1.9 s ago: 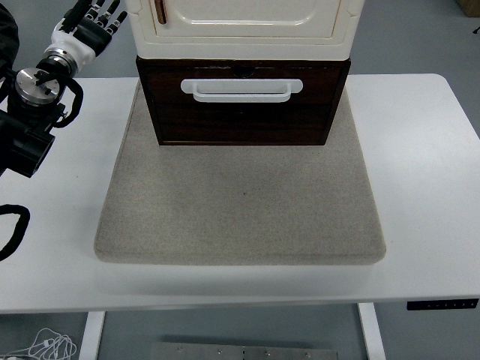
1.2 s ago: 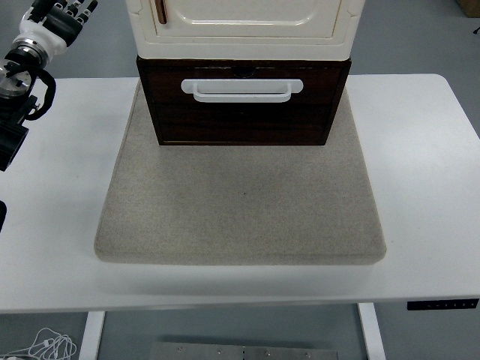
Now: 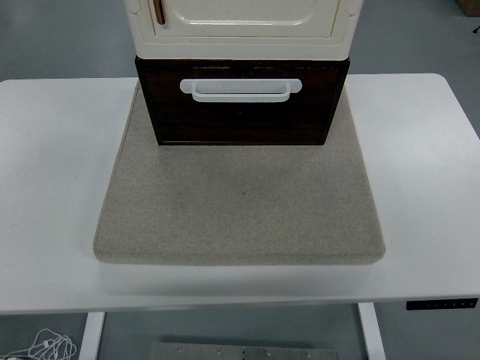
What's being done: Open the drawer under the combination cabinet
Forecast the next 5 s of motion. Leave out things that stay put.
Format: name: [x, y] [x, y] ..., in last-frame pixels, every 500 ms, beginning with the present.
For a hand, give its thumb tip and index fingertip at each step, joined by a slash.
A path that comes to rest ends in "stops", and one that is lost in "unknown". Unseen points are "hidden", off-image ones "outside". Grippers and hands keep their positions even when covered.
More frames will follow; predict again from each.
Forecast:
black and white robot hand: outside outside [280, 96]/[341, 7] [212, 141]/[263, 85] [227, 135]/[263, 77] [235, 137]/[263, 83] [240, 136]/[264, 82] [241, 131]/[263, 78] [238, 133]/[261, 81] [237, 138]/[260, 88] [240, 145]/[264, 96]

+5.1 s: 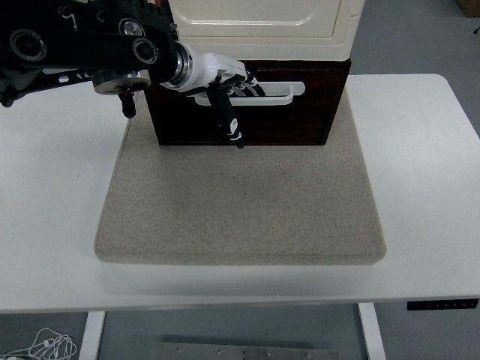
dark wooden drawer with white handle: [244, 92] [244, 94] [245, 98] [245, 102] [245, 105] stops
black and white robot hand: [241, 146]/[264, 97] [241, 151]/[269, 103] [240, 157]/[273, 110] [238, 165]/[277, 121] [237, 171]/[281, 128] [244, 177]/[295, 134] [322, 140]/[401, 74] outside outside outside [36, 0]/[59, 0]

